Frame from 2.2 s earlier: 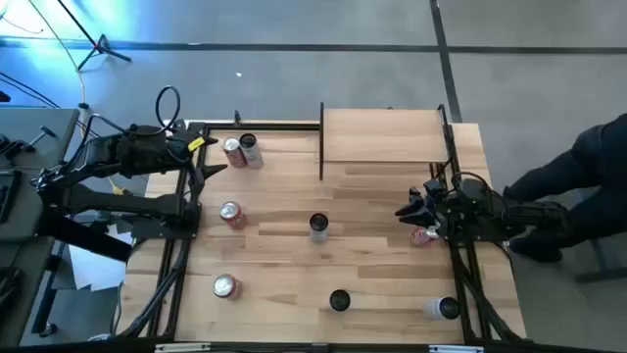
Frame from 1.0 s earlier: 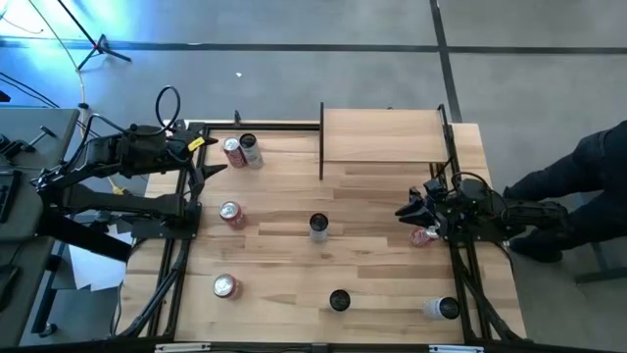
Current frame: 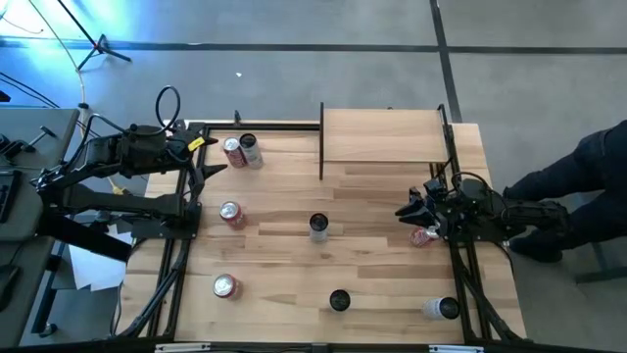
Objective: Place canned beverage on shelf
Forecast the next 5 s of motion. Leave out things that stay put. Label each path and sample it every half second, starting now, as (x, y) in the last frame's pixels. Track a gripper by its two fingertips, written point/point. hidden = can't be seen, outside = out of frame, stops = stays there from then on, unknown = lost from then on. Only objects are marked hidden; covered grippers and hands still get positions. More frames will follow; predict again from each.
robot's right gripper: (398, 219)/(395, 214) (398, 219)/(395, 214) (398, 219)/(395, 214) (398, 219)/(395, 214) (394, 204)/(392, 200) (394, 199)/(392, 197) (395, 192)/(393, 190) (399, 188)/(397, 185) (411, 188)/(409, 185) (427, 216)/(429, 213) (423, 224)/(428, 219)

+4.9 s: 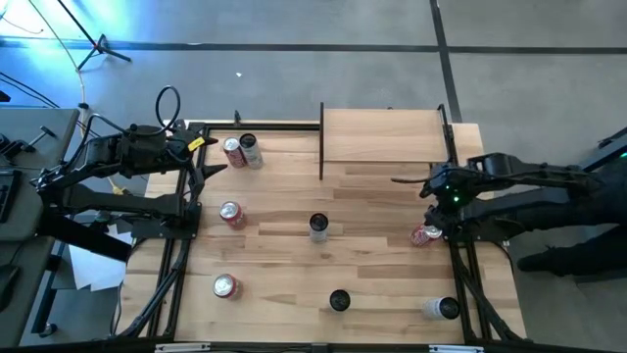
robot's right gripper: (424, 225)/(429, 220) (433, 224)/(440, 219) (433, 231)/(439, 225) (428, 233)/(436, 227) (431, 238)/(444, 228) (426, 238)/(439, 228) (425, 238)/(438, 227) (427, 237)/(440, 227) (427, 237)/(437, 224) (426, 235)/(439, 225) (426, 234)/(441, 220)

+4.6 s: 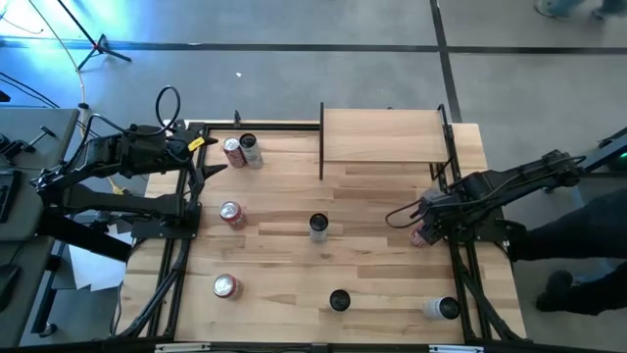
red soda can: (425, 233) (424, 234) (424, 235) (423, 236) (423, 236) (422, 236) (422, 237) (422, 238) (424, 235) (422, 223) (411, 205)
robot's right gripper: (426, 236)/(439, 226) (426, 234)/(441, 220) (423, 238)/(439, 225) (420, 244)/(434, 229) (422, 245)/(437, 231) (418, 241)/(432, 226) (417, 243)/(434, 230) (420, 245)/(435, 234) (425, 245)/(437, 233) (425, 228)/(437, 216) (417, 207)/(427, 193)

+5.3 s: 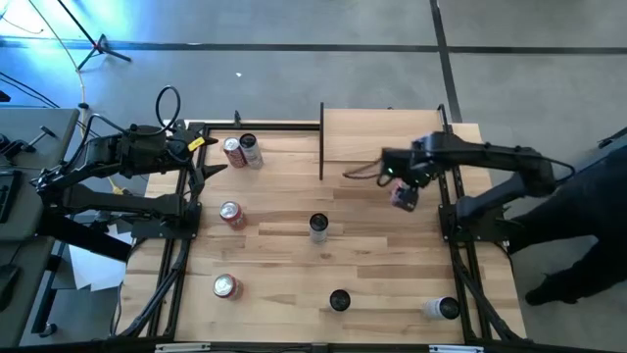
red soda can: (403, 193) (392, 163) (393, 161) (397, 158) (402, 150) (404, 145) (408, 139) (409, 137) stops
robot's right gripper: (402, 194)/(410, 178) (391, 164)/(399, 147) (395, 158)/(401, 141) (400, 153)/(406, 136) (404, 148)/(411, 130) (404, 146)/(410, 129) (409, 140)/(416, 123) (413, 136)/(421, 121) (412, 127)/(424, 109) (412, 128)/(427, 105) (415, 125)/(436, 108)

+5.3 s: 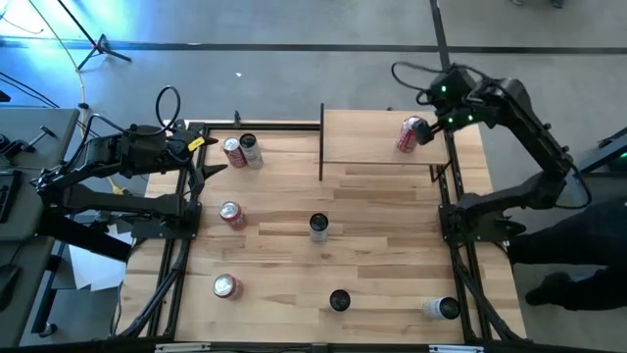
robot's right gripper: (412, 134)/(436, 122) (412, 173)/(433, 170) (403, 174)/(422, 170) (394, 158)/(416, 156) (385, 159)/(408, 160) (388, 162)/(412, 163) (389, 165)/(414, 162) (392, 163)/(418, 163) (395, 154)/(422, 155) (398, 145)/(425, 147) (399, 136)/(425, 140)

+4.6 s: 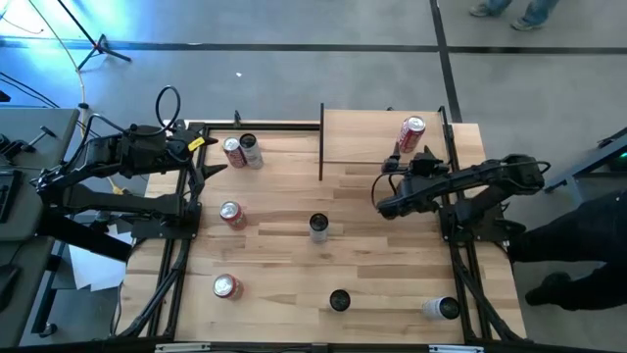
robot's right gripper: (399, 143)/(425, 146) (400, 135)/(425, 140) (401, 130)/(427, 136) (403, 129)/(427, 135) (405, 130)/(424, 134) (404, 130)/(424, 133) (408, 129)/(427, 133) (411, 126)/(430, 131) (412, 123)/(430, 129) (411, 124)/(430, 130) (406, 125)/(431, 132)

